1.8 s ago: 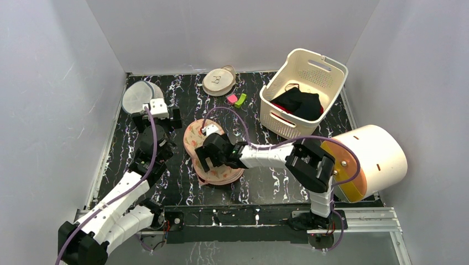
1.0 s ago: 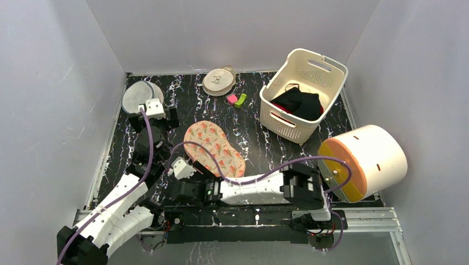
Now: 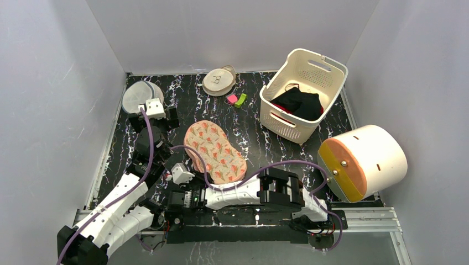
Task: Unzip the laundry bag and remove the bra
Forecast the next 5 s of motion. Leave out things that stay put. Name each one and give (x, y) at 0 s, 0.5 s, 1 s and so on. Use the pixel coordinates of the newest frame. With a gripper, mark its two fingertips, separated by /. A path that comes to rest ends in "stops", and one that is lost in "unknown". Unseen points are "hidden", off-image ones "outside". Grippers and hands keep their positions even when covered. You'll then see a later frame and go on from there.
pink floral laundry bag: (215, 152) (215, 153) (216, 153) (220, 150) (223, 147) (227, 147) stops
grey bra with black straps: hidden hidden hidden (213, 152) (213, 152) (213, 152) (213, 152) (213, 152) (213, 152) (214, 155) (208, 142)
robot's right gripper: (205, 176)/(207, 174) (210, 165)/(210, 165) (226, 143)/(226, 143) (247, 134)/(247, 134) (257, 127)/(262, 126) (220, 143)/(238, 136) (195, 167)/(210, 159) (204, 161)/(214, 156) (208, 160)/(212, 158) (213, 157)/(213, 157) (216, 138)/(216, 138)

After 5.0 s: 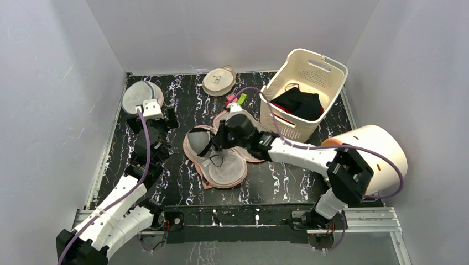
grey bra with black straps: (207, 142) (250, 94) (297, 63) (294, 92) (286, 100) stops
robot's right gripper: (213, 140)/(213, 140) (240, 110)/(240, 110) (306, 55)/(306, 55) (295, 86)/(307, 87) (278, 84)/(296, 86) (241, 144)/(257, 140) (271, 143)/(281, 144) (273, 142)/(282, 144) (271, 145)/(278, 147) (272, 148)/(273, 149) (268, 141)/(268, 141)

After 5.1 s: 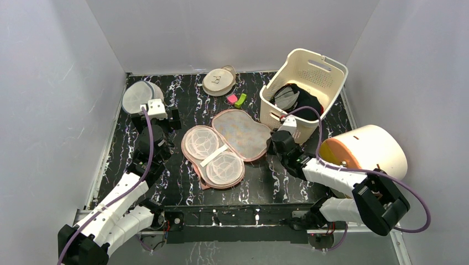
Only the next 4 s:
pink floral laundry bag: (226, 148) (218, 150) (206, 158) (201, 160) (197, 161) stops
robot's left gripper: (145, 114)/(169, 110) (147, 114)/(171, 110) (142, 114)/(167, 109) (141, 113)/(165, 109) (141, 113)/(166, 109) (151, 112)/(175, 110) (165, 112)/(188, 114) (170, 81)/(195, 84) (153, 51)/(181, 53)
robot's right gripper: (268, 141)/(268, 141) (242, 136)/(242, 136) (206, 172)/(206, 172) (193, 184)/(193, 184) (183, 192)/(194, 180) (214, 171)/(230, 166) (226, 161)/(245, 157) (287, 75)/(311, 79) (313, 62)/(342, 65)

